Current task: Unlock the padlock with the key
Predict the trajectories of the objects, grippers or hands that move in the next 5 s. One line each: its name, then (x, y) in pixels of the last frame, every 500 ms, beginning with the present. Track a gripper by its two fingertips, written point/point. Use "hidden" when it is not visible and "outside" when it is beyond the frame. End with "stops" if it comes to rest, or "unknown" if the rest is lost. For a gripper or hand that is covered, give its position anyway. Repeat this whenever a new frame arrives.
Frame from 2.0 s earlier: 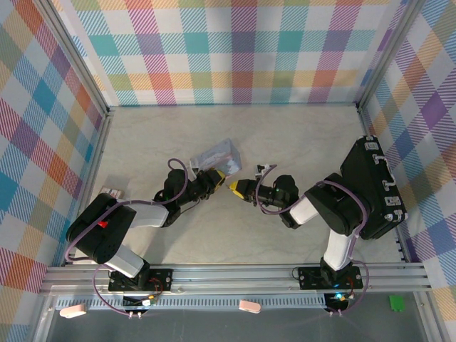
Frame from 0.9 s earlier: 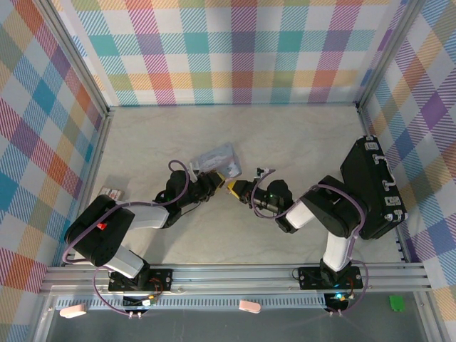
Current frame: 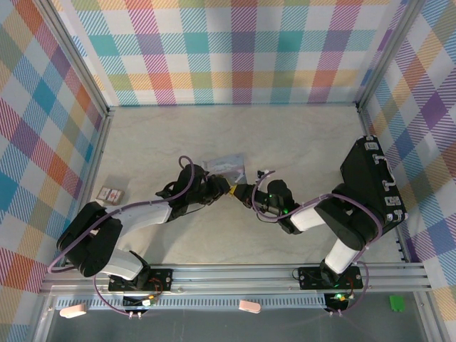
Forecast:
light blue cartoon tin box: (224, 172) (217, 177) (216, 178) (215, 181) (214, 180) (218, 177) (222, 174) (226, 170) (228, 169) stops
small black padlock: (226, 189) (219, 194) (217, 195) (215, 196) (215, 196) (220, 196) (227, 197) (231, 197) (227, 195) stops
small silver key: (229, 195) (222, 199) (219, 202) (216, 204) (216, 204) (221, 204) (227, 205) (230, 205) (224, 202) (223, 200) (222, 198)
robot's left gripper: (229, 187)/(230, 186) (219, 191)/(221, 189) (216, 193)/(219, 191) (215, 195)/(218, 193) (215, 195)/(218, 193) (216, 195)/(218, 194) (215, 198)/(221, 195) (201, 183)/(214, 179) (203, 176)/(216, 173) stops
robot's right gripper: (231, 189)/(232, 191) (237, 195)/(244, 193) (223, 219)/(230, 208) (216, 207)/(221, 200) (218, 202)/(219, 200) (218, 202)/(219, 202) (225, 207)/(225, 207) (233, 205)/(233, 205) (230, 201)/(236, 203) (229, 197)/(237, 199) (228, 197)/(236, 199)

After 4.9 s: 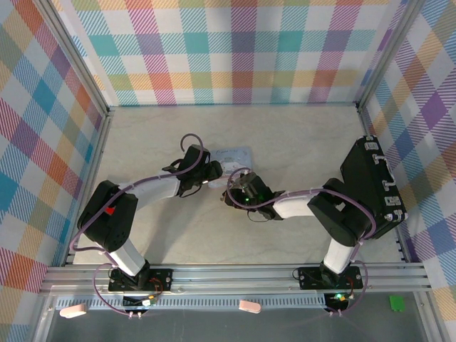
small black padlock: (227, 194) (227, 193) (226, 192) (222, 189) (220, 187) hidden hidden hidden (228, 186) (236, 187) (245, 198)
small silver key: (222, 199) (222, 198) (221, 197) (217, 192) (214, 191) hidden hidden hidden (222, 191) (230, 191) (239, 201)
robot's left gripper: (204, 174)/(216, 170) (203, 175)/(215, 170) (203, 176)/(214, 170) (202, 176)/(214, 170) (202, 176)/(214, 170) (202, 175)/(213, 170) (202, 175)/(213, 170) (202, 175)/(213, 170) (202, 176)/(213, 171) (195, 177)/(208, 171) (161, 191)/(177, 185)
robot's right gripper: (228, 197)/(236, 199) (228, 196)/(235, 198) (227, 191)/(234, 192) (227, 185)/(234, 186) (223, 186)/(230, 187) (218, 188)/(228, 189) (220, 188)/(226, 189) (225, 188)/(227, 189) (230, 184)/(231, 185) (236, 182)/(237, 182) (250, 201)/(251, 201)

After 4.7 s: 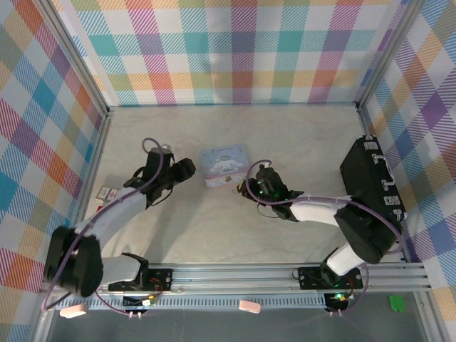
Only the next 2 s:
small black padlock: (240, 187) (248, 205) (253, 215) stops
small silver key: (234, 191) (242, 208) (247, 219) stops
robot's left gripper: (177, 173)/(191, 166) (154, 194)/(172, 188) (146, 194)/(168, 186) (135, 175)/(160, 167) (137, 173)/(162, 169)
robot's right gripper: (243, 186)/(244, 186) (253, 210)/(254, 210) (251, 214)/(260, 214) (268, 179)/(292, 172) (299, 172)/(324, 171)

